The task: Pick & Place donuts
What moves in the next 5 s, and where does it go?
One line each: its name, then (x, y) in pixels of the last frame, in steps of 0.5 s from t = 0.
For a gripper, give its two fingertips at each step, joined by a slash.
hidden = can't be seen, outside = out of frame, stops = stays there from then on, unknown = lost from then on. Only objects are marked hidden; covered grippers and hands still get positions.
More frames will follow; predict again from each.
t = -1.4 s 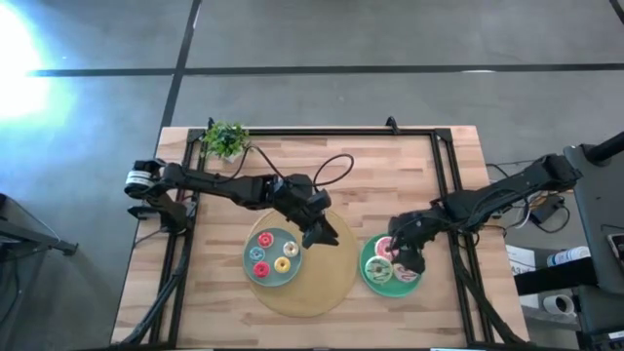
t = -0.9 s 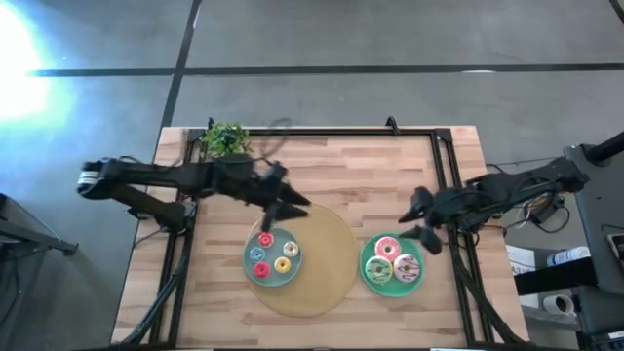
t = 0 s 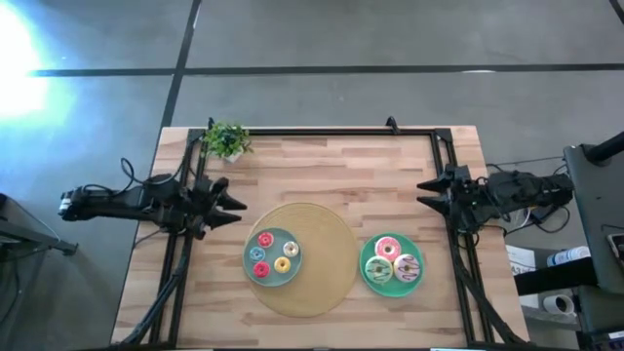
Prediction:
robot's right gripper: (416, 199)/(416, 188) (410, 203)/(412, 192) (410, 203)/(411, 192) (410, 203)/(411, 192) (410, 203)/(411, 192) (410, 203)/(411, 192) (410, 203)/(411, 192) (410, 200)/(411, 187) (400, 217)/(397, 201) stops

